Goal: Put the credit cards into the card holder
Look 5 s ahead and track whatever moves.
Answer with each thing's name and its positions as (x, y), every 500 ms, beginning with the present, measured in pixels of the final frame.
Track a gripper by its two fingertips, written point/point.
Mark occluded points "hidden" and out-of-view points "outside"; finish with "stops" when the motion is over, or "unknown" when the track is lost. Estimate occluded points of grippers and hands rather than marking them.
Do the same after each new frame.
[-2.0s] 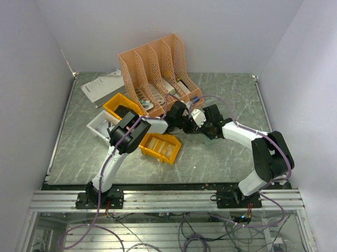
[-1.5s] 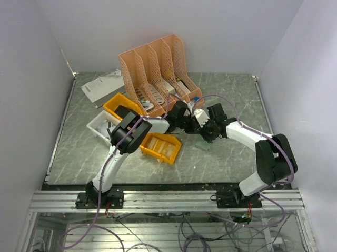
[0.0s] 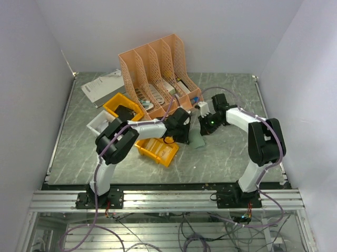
green card holder: (196, 139) (188, 143) (188, 143) (190, 144) (194, 144) stops
yellow bin with tan cards: (156, 149) (140, 150) stops
robot's left gripper: (188, 144)/(188, 144) (171, 146)/(171, 146) (176, 131)/(181, 132) (179, 138)/(183, 139) (184, 146)/(187, 147) (187, 142)/(188, 142) (191, 144)/(191, 144) stops
robot's right gripper: (200, 135)/(201, 134) (190, 130)/(190, 129) (194, 140)/(194, 135) (194, 141)/(194, 134) (196, 143)/(196, 137) (197, 141)/(196, 137) (195, 139)/(195, 136) (194, 137)/(194, 137) (195, 139)/(195, 138) (196, 140)/(196, 140) (197, 141)/(197, 140)

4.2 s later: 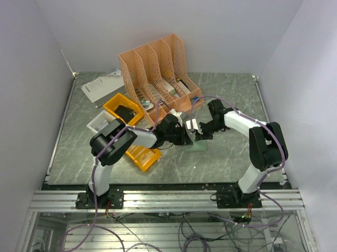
robot's left gripper: (192, 143)/(192, 143) (192, 143)/(192, 143) (192, 143)/(192, 143) (192, 143)/(192, 143) (192, 143)/(192, 143) (192, 143)/(192, 143) (193, 143)/(193, 143) (193, 143)/(193, 143) (190, 141)/(190, 141) (164, 101)/(173, 102) (132, 61)/(147, 60)
robot's right gripper: (196, 140)/(196, 139) (197, 140)/(197, 140) (198, 141)/(197, 141) (197, 141)/(197, 141) (197, 142)/(197, 142) (197, 144)/(197, 143) (197, 145)/(197, 144) (197, 144)/(195, 138) (203, 147)/(201, 137) (220, 97)/(234, 83) (234, 63)/(255, 53)

